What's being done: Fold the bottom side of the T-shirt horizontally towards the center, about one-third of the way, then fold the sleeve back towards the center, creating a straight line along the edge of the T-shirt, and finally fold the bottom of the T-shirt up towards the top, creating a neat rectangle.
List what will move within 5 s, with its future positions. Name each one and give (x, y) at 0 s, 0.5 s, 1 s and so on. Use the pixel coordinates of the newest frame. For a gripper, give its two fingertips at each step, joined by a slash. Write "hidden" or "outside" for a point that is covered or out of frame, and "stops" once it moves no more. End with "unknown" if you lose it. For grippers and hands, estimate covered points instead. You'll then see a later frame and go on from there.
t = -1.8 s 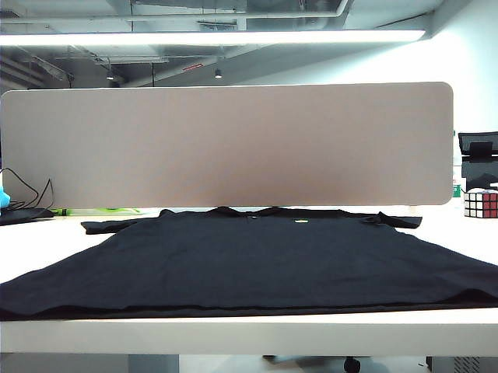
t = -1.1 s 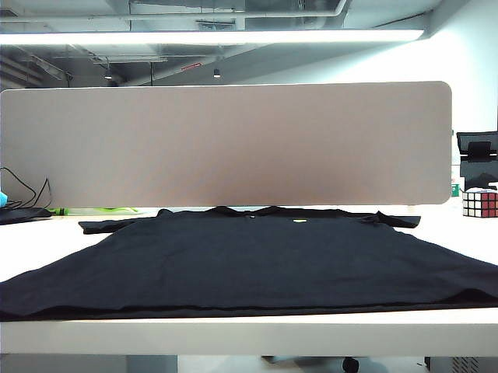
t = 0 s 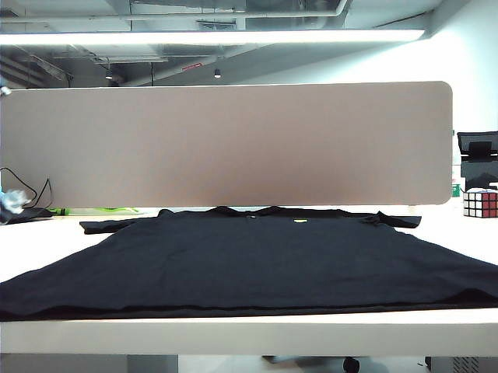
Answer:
dark navy polo T-shirt: (254, 263) (254, 263) (254, 263) (254, 263) (254, 263) (254, 263) (254, 263) (254, 263) (254, 263) (254, 263) (252, 252)
robot's left gripper: outside outside outside outside outside/(8, 294) outside/(8, 294) outside/(8, 294) outside/(10, 294) outside/(36, 295) (8, 328)/(28, 313) outside/(1, 312)

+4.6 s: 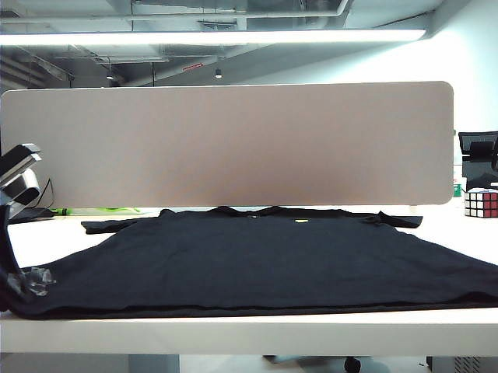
dark navy polo T-shirt: (254, 263) (251, 248) (251, 232) (252, 167) (251, 181) (249, 249) (249, 252) (253, 258) stops
robot's left gripper: (13, 326)/(17, 323) (0, 277)/(4, 274) outside outside outside (54, 168)/(57, 167) (85, 188)/(88, 186) (14, 192)/(40, 181) (3, 240)/(38, 224) (10, 244)/(45, 228) (19, 247)/(51, 232)
robot's right gripper: outside outside outside outside outside (482, 168)/(485, 170) (452, 194)/(454, 195) (471, 165)/outside (492, 226)/outside outside outside

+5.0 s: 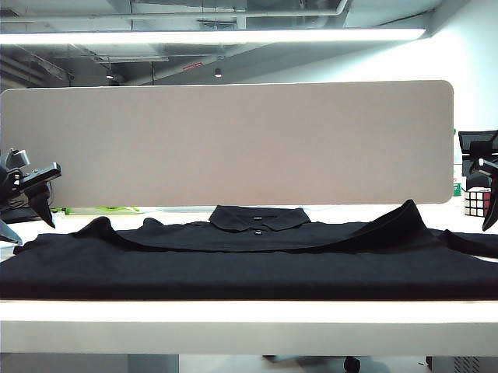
dark navy polo T-shirt: (253, 258) (253, 258) (253, 258) (253, 258) (253, 257) (255, 250) (253, 247) (253, 254) (253, 260) stops
robot's left gripper: (19, 247)/(51, 232) (33, 247)/(63, 231) (50, 245)/(73, 232) (61, 244)/(61, 244) (63, 220)/(64, 219) (124, 162)/(126, 161) (195, 185)/(197, 184) (176, 220)/(206, 202) (20, 157)/(63, 134) outside outside
robot's right gripper: outside (487, 235)/outside (489, 238)/outside outside outside (441, 170)/(442, 171) (331, 179)/(333, 179) (289, 175)/(332, 194) (405, 106)/(459, 132) outside outside

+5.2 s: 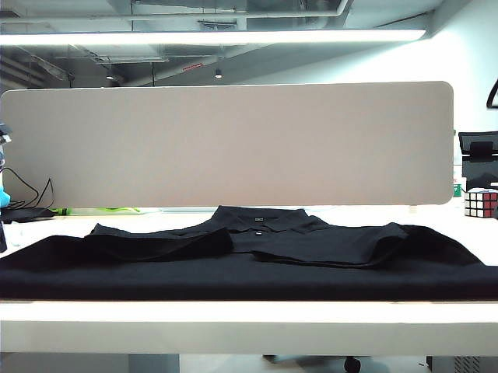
dark navy polo T-shirt: (253, 260) (253, 260) (253, 260) (253, 260) (253, 249) (251, 211) (250, 181) (246, 191) (245, 219) (248, 243) (249, 247)
robot's left gripper: outside outside/(2, 274) outside/(25, 276) outside/(27, 275) outside/(2, 303) outside outside (41, 105)/(44, 103) (108, 169)/(110, 167) (88, 162)/(110, 147) (79, 74)/(84, 71)
robot's right gripper: outside outside outside (490, 271)/outside outside outside outside (471, 111)/(474, 113) (417, 177)/(420, 178) (408, 144)/(447, 170) (446, 76)/(448, 78)

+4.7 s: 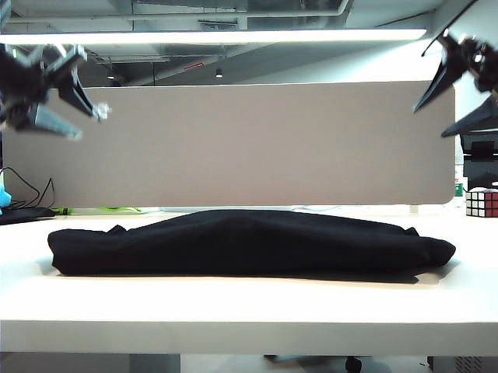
robot's left gripper: (80, 133)/(99, 119) (44, 6)/(45, 5) outside outside outside outside outside outside outside outside outside
robot's right gripper: (422, 112)/(453, 138) outside outside outside outside outside outside outside outside outside outside

